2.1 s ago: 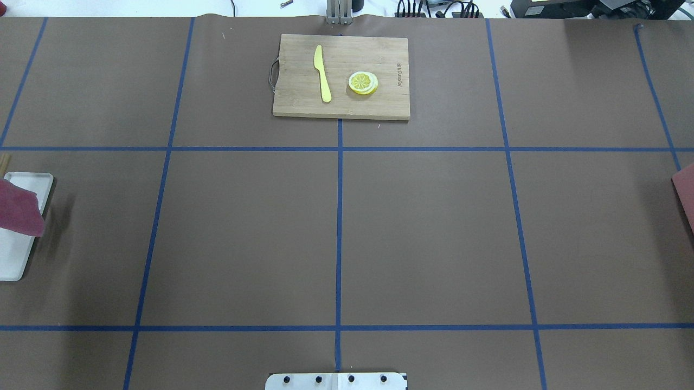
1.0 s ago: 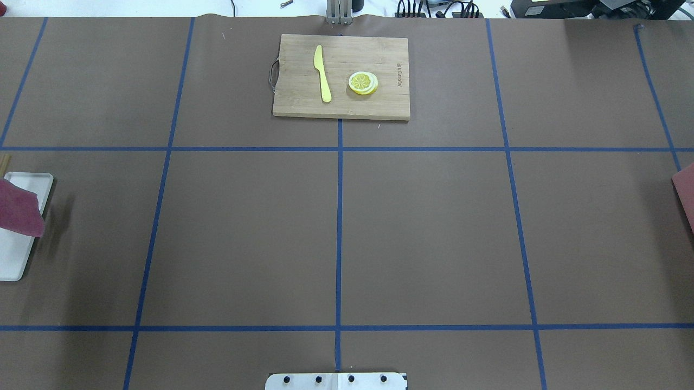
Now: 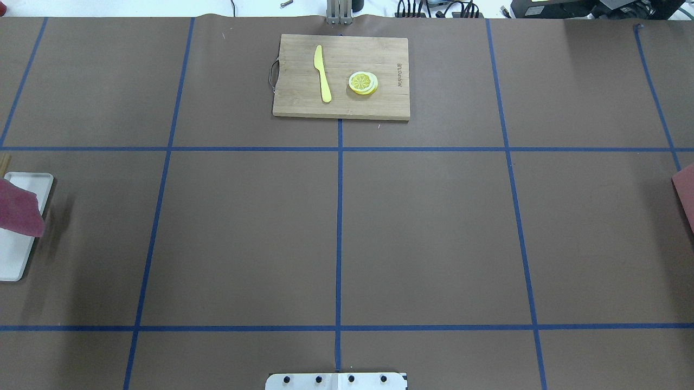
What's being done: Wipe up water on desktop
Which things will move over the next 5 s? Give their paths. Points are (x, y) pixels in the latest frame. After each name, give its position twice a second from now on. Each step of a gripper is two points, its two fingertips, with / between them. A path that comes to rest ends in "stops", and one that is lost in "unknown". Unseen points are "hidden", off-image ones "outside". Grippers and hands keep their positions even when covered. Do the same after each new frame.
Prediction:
pink cloth: (15, 208) (15, 208) (15, 208) (15, 208) (16, 206) (18, 200) (18, 197) (28, 179) (46, 155) (80, 143) (152, 148)
robot's left gripper: outside outside outside outside outside outside outside outside (14, 123)/(15, 122) (78, 109)/(79, 108) (133, 110)/(135, 109)
robot's right gripper: outside outside outside outside outside outside outside outside outside (692, 102)/outside (627, 88)/(655, 101)

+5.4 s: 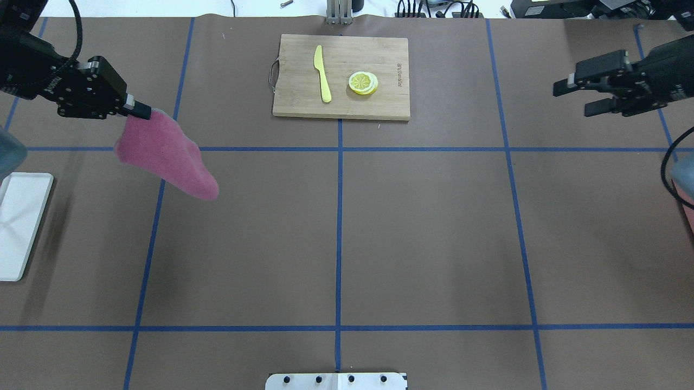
pink cloth: (166, 154) (222, 169) (268, 178) (295, 174) (320, 170) (322, 172) (320, 174) (318, 174) (316, 168) (315, 161) (315, 154)
robot's left gripper: (149, 116)/(150, 115) (197, 127)/(198, 126) (261, 151)/(263, 150) (291, 144)/(292, 143) (305, 136)/(306, 134) (306, 138)/(307, 136) (301, 140)/(302, 137) (296, 139)/(296, 137) (290, 134)/(291, 132) (289, 122)/(289, 119) (289, 116)/(289, 113)
robot's right gripper: (552, 88)/(581, 107) (457, 97)/(486, 118) (409, 117)/(440, 137) (369, 136)/(400, 156) (339, 156)/(371, 174) (338, 157)/(367, 176) (340, 156)/(366, 176) (344, 155)/(368, 176) (350, 155)/(373, 178) stops

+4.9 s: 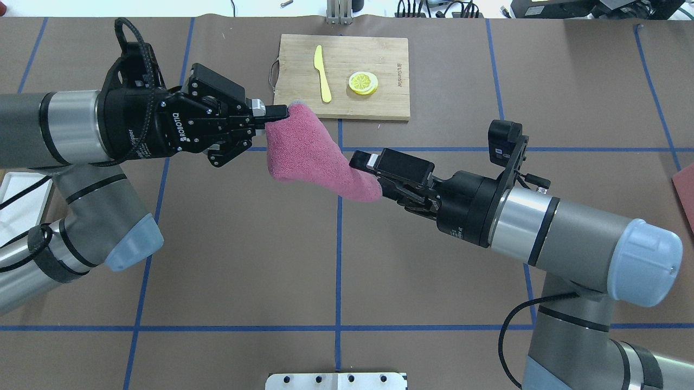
pink cloth: (316, 154) (314, 153) (312, 153) (311, 153) (308, 161) (369, 212) (358, 195) (365, 179) (388, 181) (389, 178) (390, 173)
robot's left gripper: (289, 117)/(289, 114) (289, 115)/(289, 112) (290, 115)/(290, 112) (288, 115)/(288, 112) (287, 117)/(287, 113) (270, 139)/(266, 93) (231, 116)/(230, 68) (166, 76)/(179, 41) (116, 55)/(135, 48) (46, 33)/(73, 44) outside/(6, 36)
robot's right gripper: (353, 157)/(374, 182) (351, 158)/(368, 179) (352, 165)/(356, 170) (352, 167)/(352, 168) (350, 167)/(350, 167) (354, 160)/(354, 160) (367, 145)/(367, 146) (388, 130)/(388, 130) (395, 128)/(395, 128) (399, 124)/(399, 125) (403, 122)/(403, 122)

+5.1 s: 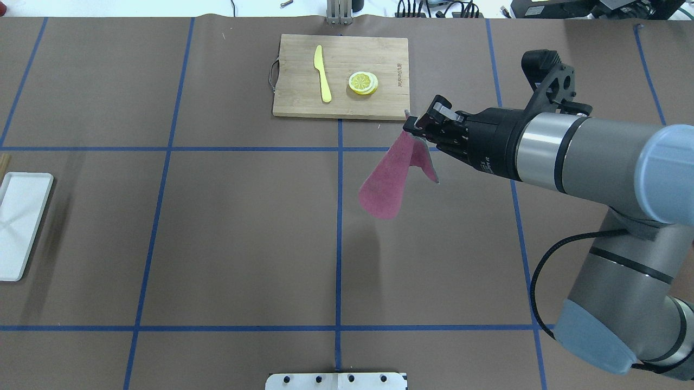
pink cloth: (396, 173) (405, 176) (417, 184) (430, 188) (423, 196) (411, 204) (403, 204) (395, 204) (402, 202) (468, 196) (495, 195)
robot's right gripper: (409, 123)/(409, 123) (434, 132)/(435, 133) (441, 137)/(442, 137) (445, 141)/(445, 141) (428, 144)/(428, 144) (387, 165)/(387, 165) (328, 193)/(328, 193) (347, 205)/(347, 205) (424, 188)/(424, 188) (509, 182)/(509, 183) (531, 178)/(531, 178)

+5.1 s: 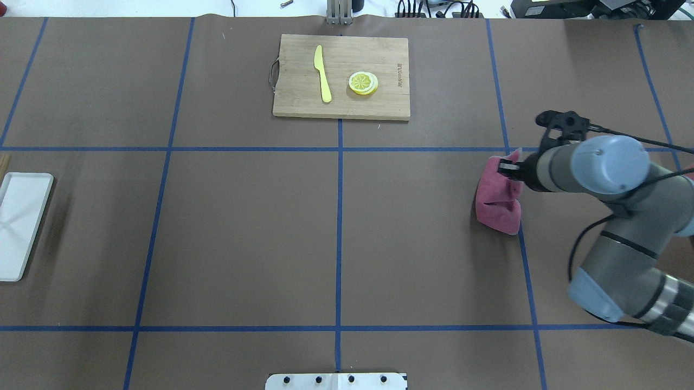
pink cloth: (500, 195) (447, 207) (393, 219) (377, 225) (399, 223) (420, 221) (479, 214) (532, 200) (582, 182) hidden hidden
robot's right gripper: (510, 173)/(511, 173) (408, 189)/(409, 189) (340, 213)/(341, 213) (311, 213)/(311, 213) (389, 224)/(389, 224) (463, 209)/(464, 209) (533, 191)/(533, 191) (587, 161)/(587, 161) (670, 122)/(670, 122) outside outside

